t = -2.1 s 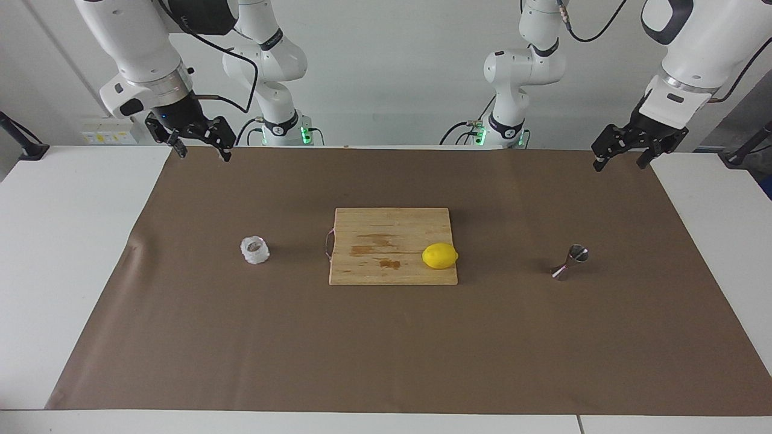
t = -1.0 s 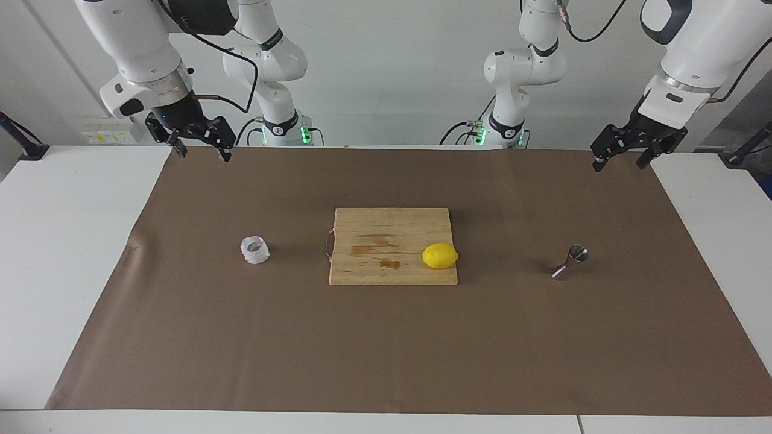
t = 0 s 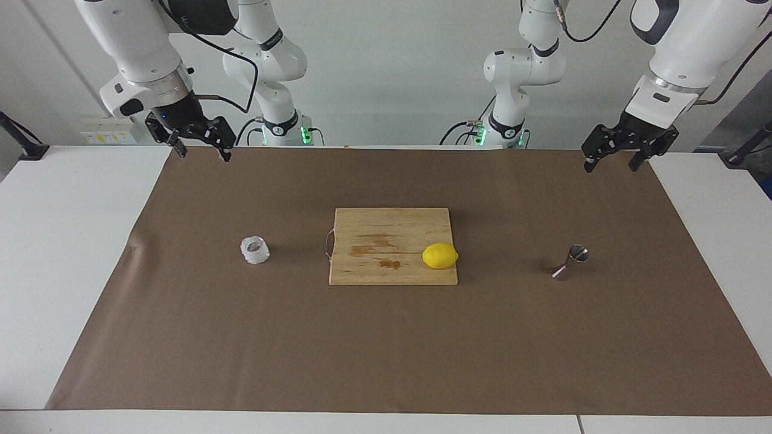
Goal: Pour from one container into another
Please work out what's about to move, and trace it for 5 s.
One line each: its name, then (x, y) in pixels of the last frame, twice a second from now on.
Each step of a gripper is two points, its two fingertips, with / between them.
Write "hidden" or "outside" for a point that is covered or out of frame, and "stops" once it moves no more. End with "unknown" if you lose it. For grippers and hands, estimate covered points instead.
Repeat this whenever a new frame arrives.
robot's left gripper: (591, 168)/(632, 167) (592, 169)/(633, 167) (590, 172)/(622, 171) (587, 204)/(608, 200) (574, 204)/(588, 199) (566, 201)/(576, 193) (566, 210)/(571, 196) (570, 211)/(574, 196) (578, 213)/(580, 198) (583, 227)/(582, 200) (589, 230)/(584, 202)

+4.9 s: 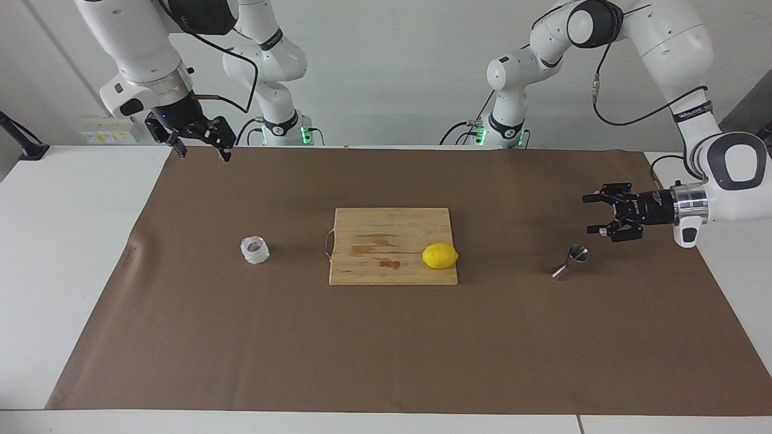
robot's left gripper: (589, 229)/(584, 201) (583, 238)/(579, 209) (586, 246)/(581, 217) (600, 264)/(588, 234) (593, 270)/(580, 240) (583, 270)/(572, 239) (580, 269)/(569, 239) (581, 269)/(570, 239) (578, 266)/(569, 242) (573, 262)/(568, 246) (564, 255)/(560, 240)

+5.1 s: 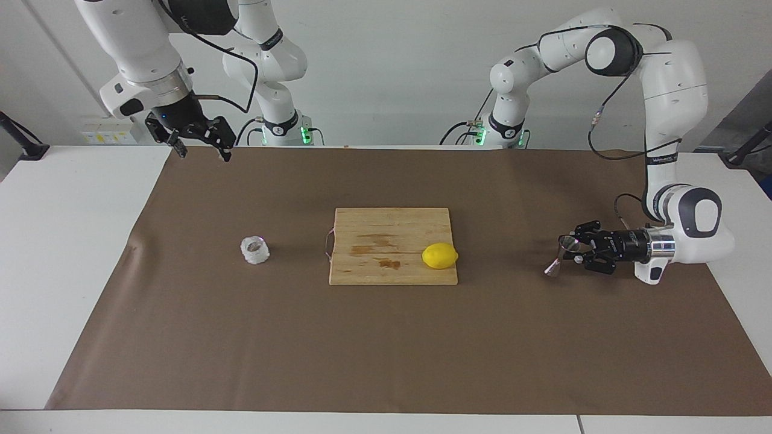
metal jigger: (561, 256) (528, 242) (500, 240) (439, 242) (392, 243) (367, 243) (359, 245) (357, 244) stops
robot's left gripper: (561, 254)/(557, 238) (534, 244)/(533, 227) (488, 241)/(489, 224) (434, 245)/(435, 228) (385, 244)/(387, 227) (363, 248)/(364, 230) (355, 248)/(355, 232) (351, 248)/(352, 232) stops

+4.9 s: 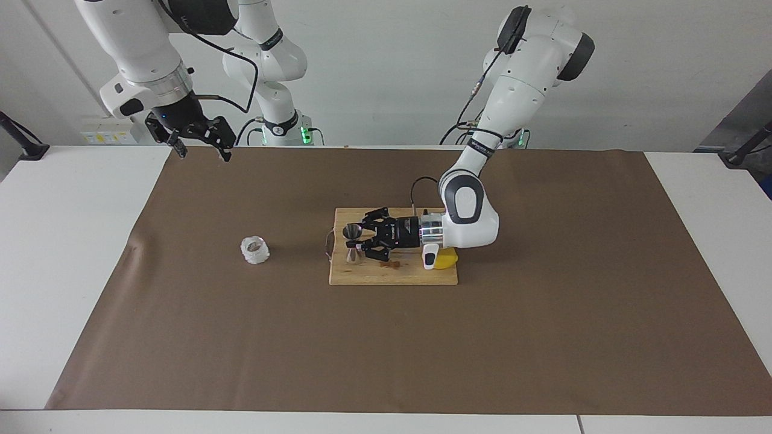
robot's left gripper: (347, 245)/(348, 229) (345, 244)/(346, 229) (343, 245)/(344, 229) (344, 246)/(345, 231) (348, 253)/(348, 226) (355, 258)/(357, 229) (377, 259)/(383, 234) (402, 271)/(412, 250) (439, 269)/(457, 258) (460, 242)/(487, 237) (506, 232)/(541, 232)
robot's right gripper: (186, 154)/(227, 158) (186, 154)/(227, 158) (186, 154)/(227, 158) (186, 154)/(227, 158) (186, 154)/(227, 158) (186, 154)/(227, 158) (186, 154)/(227, 158) (185, 157)/(226, 161) (190, 180)/(233, 174) (216, 213)/(250, 191) (225, 238)/(245, 209)

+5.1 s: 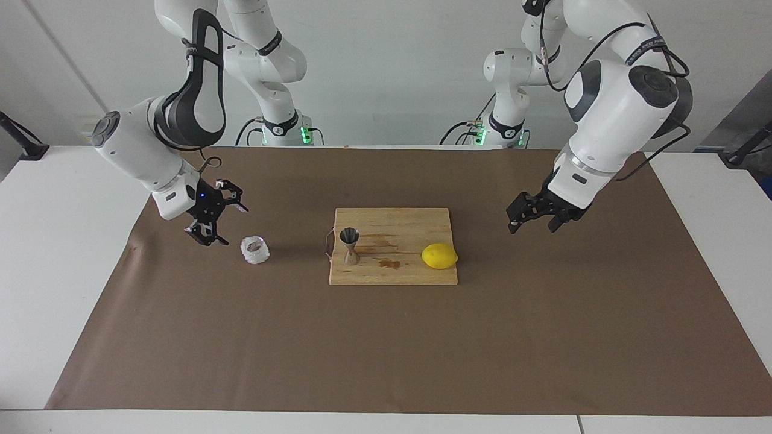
small clear glass cup: (255, 250) (255, 250) (255, 250) (255, 250) (255, 250) (255, 250) (266, 247) (290, 240) (308, 237) (325, 235) (328, 236)
robot's left gripper: (512, 230)/(548, 229) (570, 206)/(613, 207) (602, 200)/(645, 199) (605, 188)/(647, 186) (591, 175)/(635, 176) stops
robot's right gripper: (227, 242)/(245, 212) (232, 254)/(246, 224) (240, 260)/(250, 231) (246, 263)/(255, 235) (251, 264)/(260, 236) (256, 261)/(263, 239) (268, 258)/(272, 243) (290, 252)/(295, 236) (309, 249)/(314, 232) (322, 251)/(326, 235) (321, 252)/(324, 237)

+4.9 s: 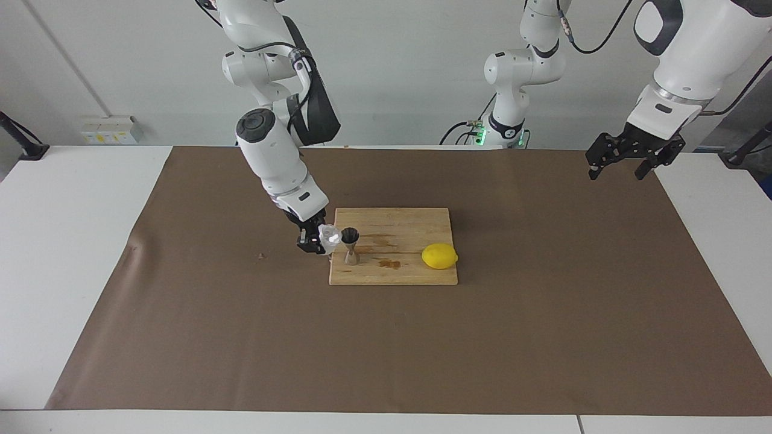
small clear glass cup: (328, 236) (328, 236) (329, 236) (329, 236) (330, 236) (331, 236) (330, 235) (327, 234) (321, 231) (304, 232) (273, 241)
robot's right gripper: (322, 252)/(325, 236) (320, 252)/(322, 237) (325, 249)/(325, 235) (326, 248)/(324, 234) (329, 247)/(326, 234) (326, 247)/(322, 234) (330, 245)/(325, 232) (323, 246)/(320, 233) (323, 243)/(322, 229) (302, 246)/(305, 231) (268, 253)/(273, 238)

